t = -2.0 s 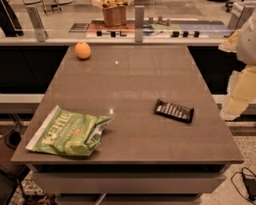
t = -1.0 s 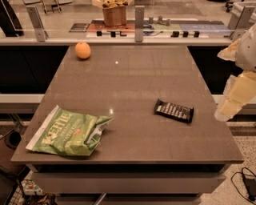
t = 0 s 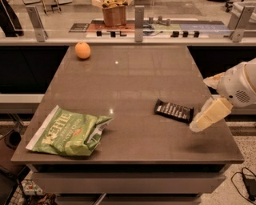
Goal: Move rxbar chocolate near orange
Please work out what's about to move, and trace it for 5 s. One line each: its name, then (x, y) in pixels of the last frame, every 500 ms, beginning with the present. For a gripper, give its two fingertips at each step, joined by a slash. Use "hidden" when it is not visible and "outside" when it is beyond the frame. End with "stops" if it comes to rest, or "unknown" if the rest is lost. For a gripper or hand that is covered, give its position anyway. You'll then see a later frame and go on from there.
black rxbar chocolate bar: (174, 111) (174, 111) (174, 111) (174, 111) (174, 111) (175, 110) (177, 106) (178, 103) (181, 93) (180, 80) (172, 68)
robot gripper with cream fingers: (193, 128)/(204, 81) (182, 130)/(194, 86) (174, 131)/(186, 91) (170, 132)/(185, 92) (168, 128)/(184, 93) (169, 121)/(181, 95) (172, 109)/(176, 97) (174, 106)/(179, 94) (176, 95)/(182, 84) (175, 82)/(182, 72) (168, 70)/(175, 60)

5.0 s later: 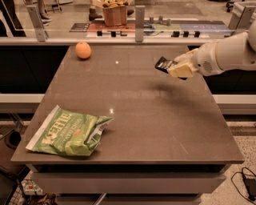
black rxbar chocolate bar: (172, 68) (162, 56) (152, 46) (141, 45) (130, 44) (121, 44) (113, 46) (109, 48) (106, 48) (104, 46) (105, 51)
robot gripper with cream fingers: (168, 70)/(175, 60) (158, 59)/(165, 47) (148, 49)/(155, 37) (137, 48)/(144, 36) (127, 47)/(134, 36) (117, 47)/(124, 36) (110, 49)/(117, 38) (105, 50)/(112, 39) (103, 50)/(109, 39) (101, 48)/(107, 37) (99, 52)/(108, 34)

